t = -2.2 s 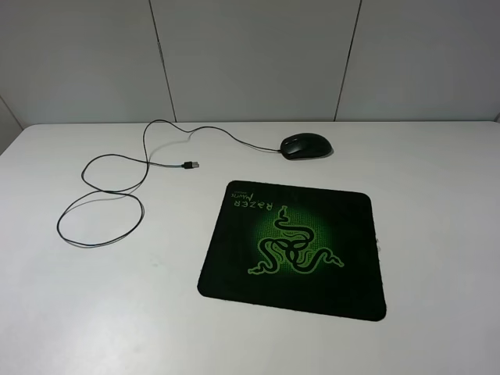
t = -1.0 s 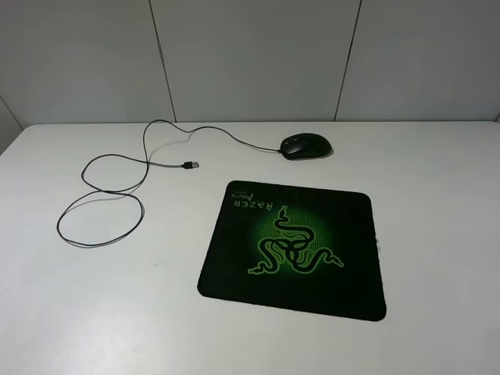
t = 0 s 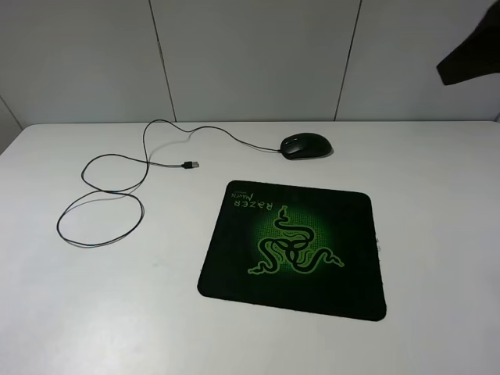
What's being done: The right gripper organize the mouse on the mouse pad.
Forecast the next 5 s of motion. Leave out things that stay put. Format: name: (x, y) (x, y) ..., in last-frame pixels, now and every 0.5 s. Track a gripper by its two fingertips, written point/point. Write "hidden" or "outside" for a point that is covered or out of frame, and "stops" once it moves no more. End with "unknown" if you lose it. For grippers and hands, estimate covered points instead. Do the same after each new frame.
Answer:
right gripper: (444, 84)/(437, 68) (381, 106)/(373, 95) (335, 125)/(327, 118) (318, 135)/(312, 129) (310, 143)/(307, 131) (306, 152)/(305, 131) (303, 158)/(302, 133) (301, 163)/(302, 138) (299, 166)/(301, 141) (300, 162)/(300, 144) (302, 154)/(301, 136)

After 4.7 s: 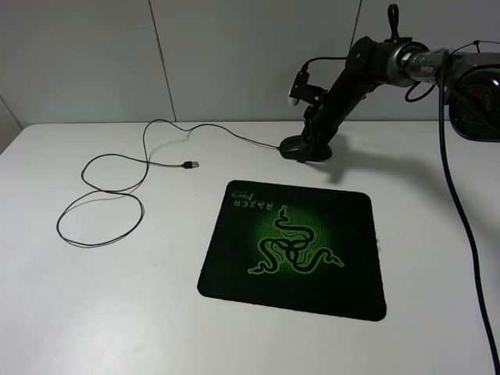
black wired mouse: (305, 148) (308, 133) (310, 119) (311, 120) (312, 155) (306, 201) (295, 226) (292, 228) (291, 227) (290, 237) (290, 238)
right gripper: (301, 162)/(300, 144) (302, 147)/(302, 129) (303, 134)/(302, 116) (304, 135)/(302, 117) (306, 171)/(303, 149) (299, 218)/(298, 193) (288, 243)/(288, 218) (285, 245)/(286, 220) (284, 245)/(286, 219) (283, 252)/(287, 215) (296, 240)/(298, 210)

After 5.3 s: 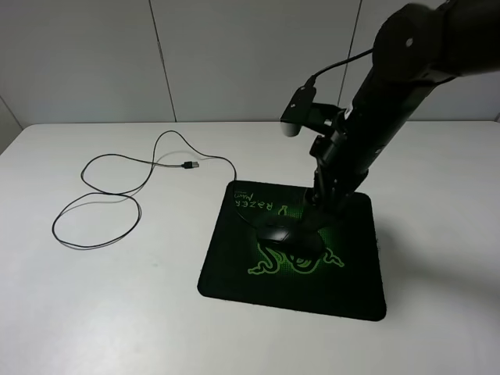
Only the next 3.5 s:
right gripper: (304, 231)/(305, 207) (381, 222)/(371, 209) (443, 209)/(430, 192) outside outside outside outside outside

